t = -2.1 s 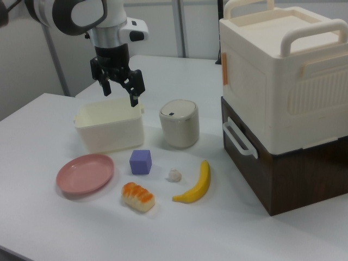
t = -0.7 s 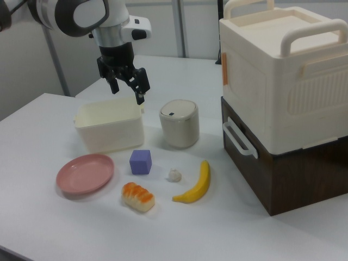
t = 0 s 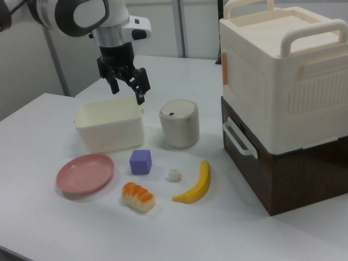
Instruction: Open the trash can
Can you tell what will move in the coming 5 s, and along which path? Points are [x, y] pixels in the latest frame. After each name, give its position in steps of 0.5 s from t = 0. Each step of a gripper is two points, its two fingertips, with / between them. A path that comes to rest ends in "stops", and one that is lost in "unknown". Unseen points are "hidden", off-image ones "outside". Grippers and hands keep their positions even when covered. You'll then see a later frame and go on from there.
gripper: [141, 103]/[118, 93] [143, 105]/[121, 96] [144, 105]/[121, 97] [142, 108]/[125, 102] [137, 105]/[137, 105] [152, 107]/[151, 107] [166, 105]/[166, 105] [174, 102]/[174, 102] [178, 112]/[178, 112] stops

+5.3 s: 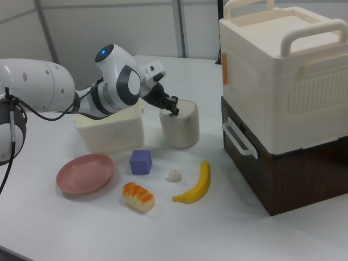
small beige trash can: [180, 123] [180, 121] [180, 118] stops
gripper: [178, 112]/[177, 112] [178, 112]/[178, 112] [180, 104]/[180, 104] [182, 88]/[182, 87] [156, 91]/[154, 90] [140, 88]/[123, 78] [132, 99]/[111, 91] [130, 101]/[106, 96] [132, 101]/[106, 96] [125, 96]/[99, 91] [119, 91]/[93, 85]

